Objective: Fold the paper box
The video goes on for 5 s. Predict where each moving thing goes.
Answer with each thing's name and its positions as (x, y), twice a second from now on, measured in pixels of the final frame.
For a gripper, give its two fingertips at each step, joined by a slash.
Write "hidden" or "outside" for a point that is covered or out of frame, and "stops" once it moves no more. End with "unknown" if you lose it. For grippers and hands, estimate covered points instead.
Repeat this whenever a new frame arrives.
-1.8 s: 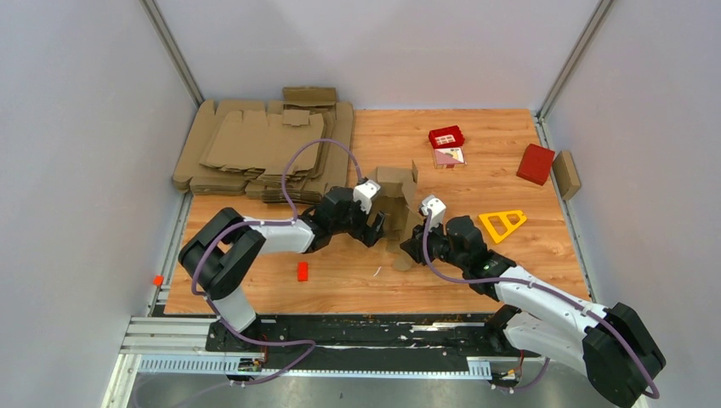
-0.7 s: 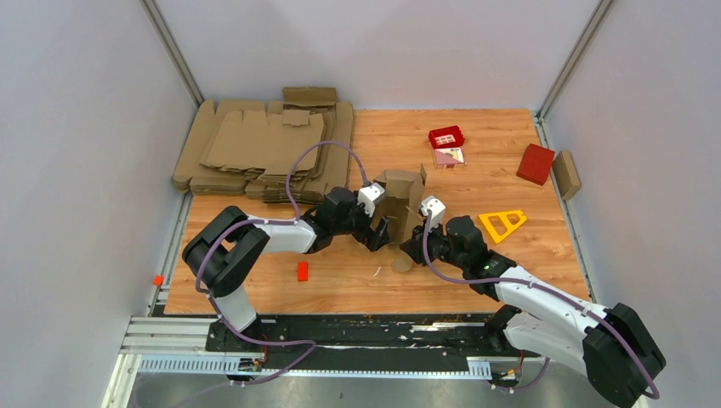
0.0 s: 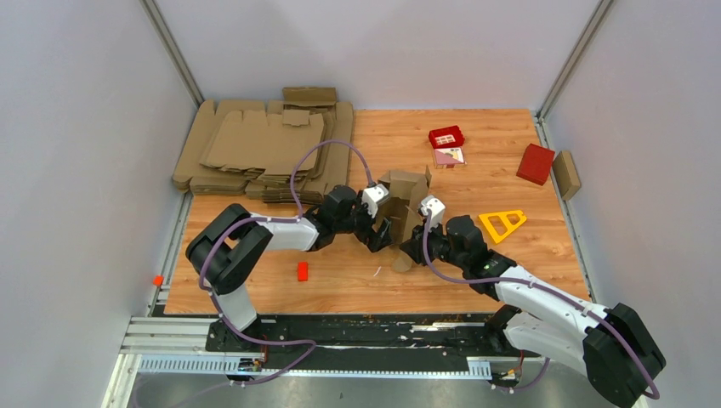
robot's left gripper: (378, 222)/(394, 242) (378, 223)/(392, 243) (380, 221)/(392, 237) (380, 217)/(393, 230) (364, 210)/(383, 226) (346, 207)/(369, 223) (329, 199)/(357, 208) (330, 198)/(357, 207) (344, 186)/(367, 198) (342, 187)/(364, 201) (334, 187)/(356, 198)
robot's right gripper: (399, 246)/(403, 243) (399, 246)/(403, 244) (400, 246)/(403, 244) (399, 246)/(402, 243) (399, 246)/(406, 240) (399, 243)/(427, 228) (404, 223)/(436, 213) (412, 213)/(429, 210) (426, 211)/(428, 210) (431, 223)/(433, 222) (432, 223)/(433, 222)

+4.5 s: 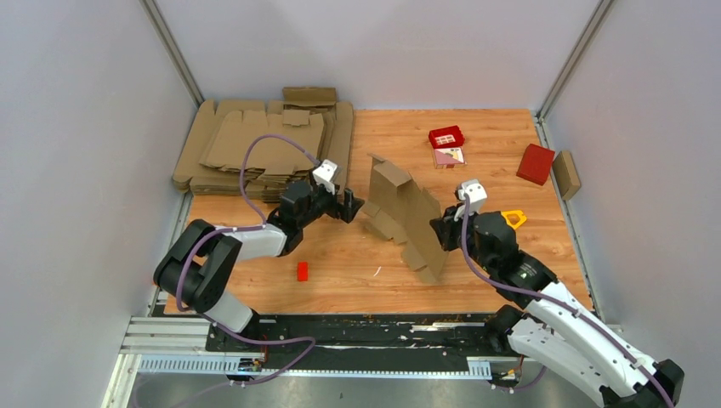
brown cardboard box: (403, 215) (403, 219) (409, 196) (402, 206) (391, 218) (377, 201) (365, 200) (364, 222) (360, 233) (374, 225) (401, 210)
robot's left gripper: (341, 187)/(363, 201) (337, 187)/(359, 199) (325, 232)/(343, 228) (341, 213)/(349, 206) (350, 188)/(350, 188) (347, 164)/(347, 164) (344, 167)/(344, 167) (352, 193)/(352, 193) (342, 195)/(342, 195) (313, 175)/(339, 195) (311, 203)/(336, 210)
robot's right gripper: (431, 222)/(433, 221) (431, 223)/(433, 223) (434, 207)/(435, 206) (425, 208)/(426, 207) (423, 219)/(450, 205) (423, 213)/(455, 198) (411, 220)/(439, 194) (396, 213)/(423, 186) (399, 205)/(402, 199) (406, 208)/(407, 207) (427, 207)/(428, 207)

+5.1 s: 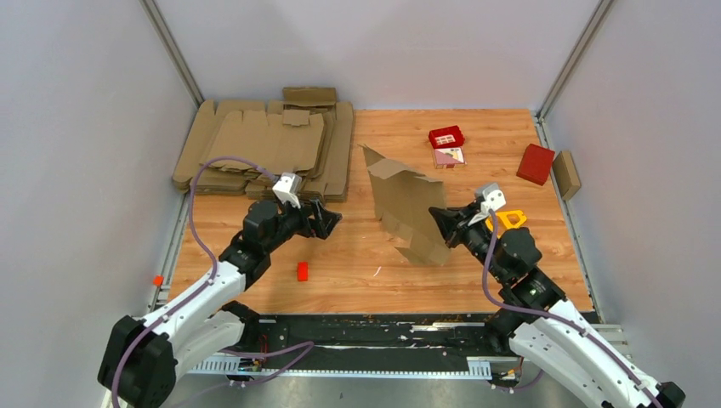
brown cardboard box: (409, 206) (406, 208) (417, 215) (414, 228) (388, 214) (370, 208) (365, 218) (366, 224) stops
robot's left gripper: (316, 208)/(340, 214) (331, 191)/(350, 205) (337, 188)/(350, 208) (347, 193)/(348, 219) (352, 206)/(352, 210) (337, 208)/(337, 208) (337, 218)/(348, 226) (337, 220)/(340, 222) stops
robot's right gripper: (430, 208)/(431, 208) (440, 213)/(442, 211) (462, 221)/(464, 219) (473, 231)/(474, 229) (433, 206)/(435, 204) (412, 204)/(417, 202) (404, 203)/(406, 202) (402, 201)/(406, 199) (385, 233)/(411, 218) (378, 249)/(402, 231) (384, 233)/(408, 223)

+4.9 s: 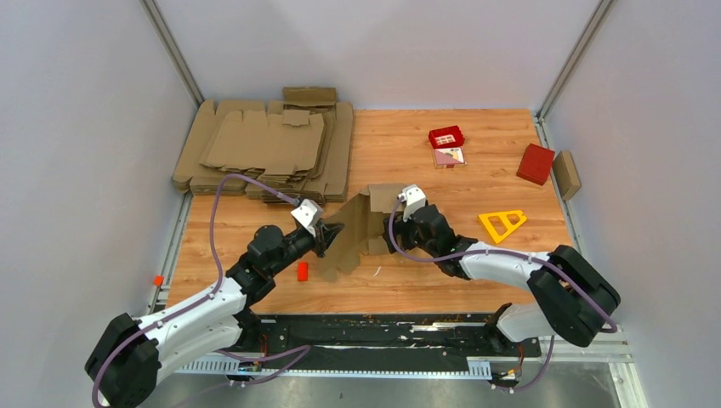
robot's right gripper: (384, 235)/(408, 223) (389, 224)/(417, 214) (387, 239)/(410, 228) (381, 251)/(403, 235) (377, 254)/(398, 238) (384, 246)/(399, 237) (374, 255)/(397, 238) (376, 250)/(393, 238) (379, 240)/(391, 234) (375, 235)/(392, 228) (380, 234)/(400, 223)

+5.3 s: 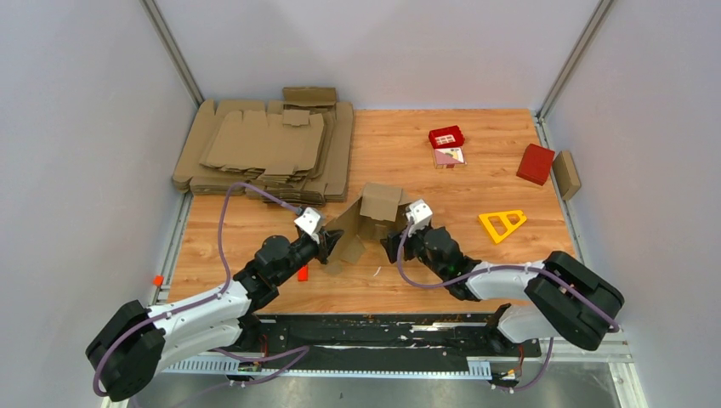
robot's right gripper: (381, 239)/(404, 226) (379, 239)/(399, 226) (373, 241)/(395, 225) (374, 236)/(395, 222) (376, 232)/(403, 215) (370, 237)/(392, 217) (372, 231)/(389, 217) (376, 223)/(389, 216) (371, 222)/(387, 215) (371, 222)/(393, 212) (377, 222)/(405, 209)

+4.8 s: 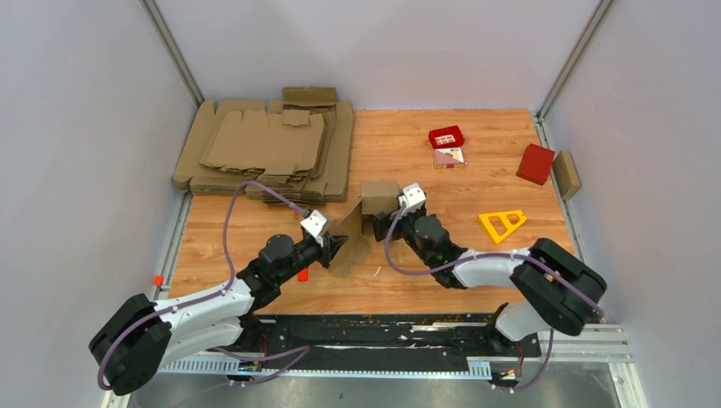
robot's right gripper: (370, 216)/(398, 203) (387, 232)/(415, 218) (392, 187)/(423, 179) (385, 185)/(411, 185) (379, 193)/(396, 193) (382, 193)/(394, 193) (385, 193)/(395, 193) (385, 197)/(396, 194) (381, 202)/(396, 196) stops

